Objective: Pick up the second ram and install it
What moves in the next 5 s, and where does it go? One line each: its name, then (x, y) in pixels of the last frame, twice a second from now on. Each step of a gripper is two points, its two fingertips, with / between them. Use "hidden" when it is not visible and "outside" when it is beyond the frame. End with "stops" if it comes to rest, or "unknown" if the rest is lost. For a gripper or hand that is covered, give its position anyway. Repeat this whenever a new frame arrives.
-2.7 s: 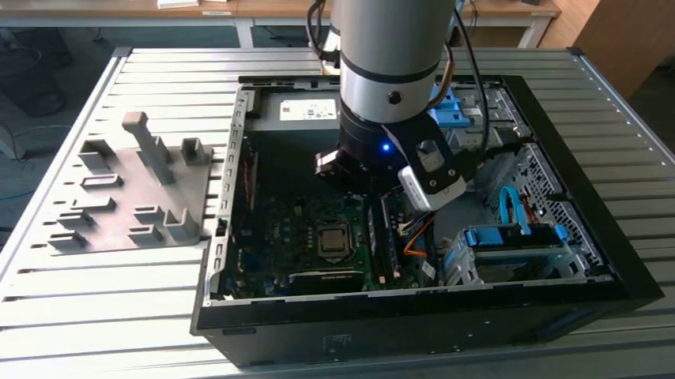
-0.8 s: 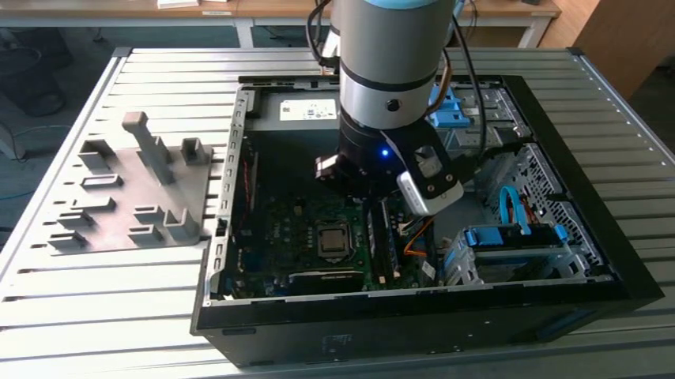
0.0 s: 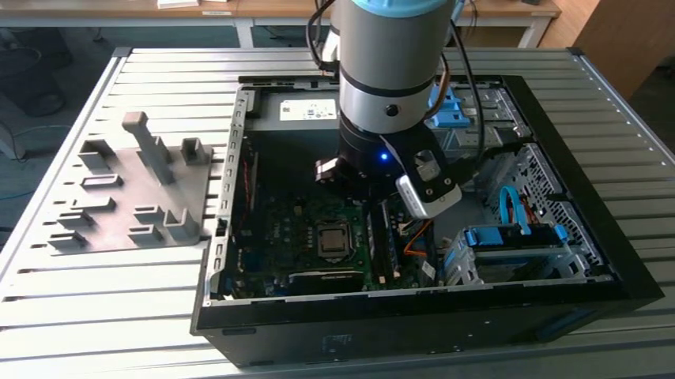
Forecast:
gripper: (370, 213)/(367, 213) (369, 216)/(366, 216) (369, 218)/(366, 218) (369, 219)/(366, 219) (369, 220)/(367, 220) (370, 220)/(367, 221) (370, 221)/(367, 221) (370, 222)/(367, 222) stops

